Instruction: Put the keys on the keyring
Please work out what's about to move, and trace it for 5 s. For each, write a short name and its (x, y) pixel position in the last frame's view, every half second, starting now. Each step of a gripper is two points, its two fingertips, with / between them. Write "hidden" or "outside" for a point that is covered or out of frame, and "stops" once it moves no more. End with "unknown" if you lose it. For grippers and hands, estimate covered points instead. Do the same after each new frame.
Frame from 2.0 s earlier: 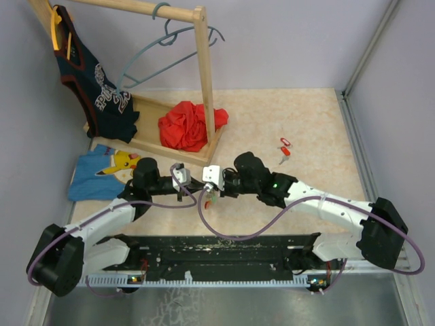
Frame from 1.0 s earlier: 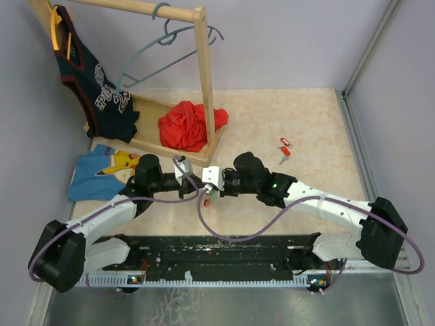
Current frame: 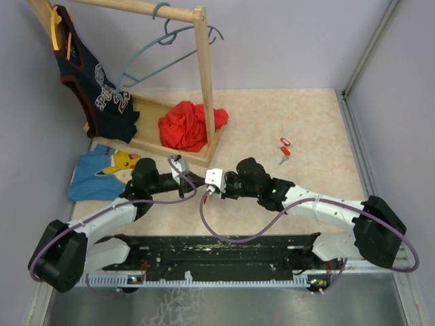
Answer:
robot's right gripper: (214, 187)/(214, 185) (214, 185)/(215, 181) (211, 183)/(212, 178) (213, 183)/(214, 179) (214, 184)/(214, 181) (216, 184)/(217, 180) (214, 185)/(215, 181) (213, 184)/(214, 182) (214, 180)/(214, 179) stops

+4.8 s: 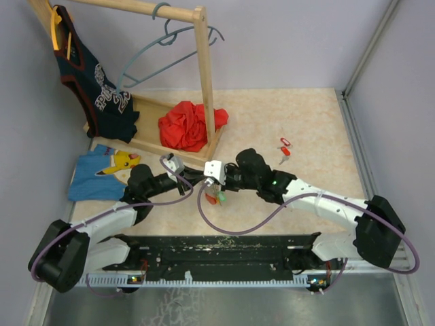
robot's left gripper: (205, 173)/(206, 175) (207, 178)/(209, 182) (211, 180)/(212, 182) (212, 182)/(212, 182) (212, 182)/(212, 182) (211, 182)/(212, 183) (211, 181)/(211, 181) (209, 180)/(209, 180) stops

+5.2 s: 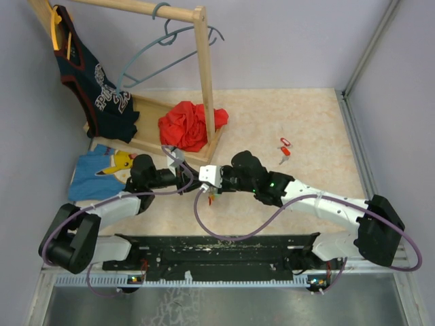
keyring with red and green tagged keys: (211, 194) (210, 194) (209, 193) (207, 192) (205, 191) (205, 190) (206, 189) (206, 189) (207, 190) (206, 190) (203, 191)
small key with yellow tag: (211, 193) (210, 192) (210, 191) (208, 189) (207, 187) (208, 185) (209, 184) (210, 184) (211, 184) (208, 185) (206, 187)
robot's right gripper: (213, 177)/(213, 177) (212, 178)/(212, 178) (214, 179)/(214, 179) (214, 186)/(214, 186) (218, 186)/(219, 180) (211, 185)/(213, 175) (209, 184)/(212, 174) (209, 179)/(212, 172) (210, 177)/(211, 174) (210, 178)/(210, 177) (208, 182)/(209, 181)

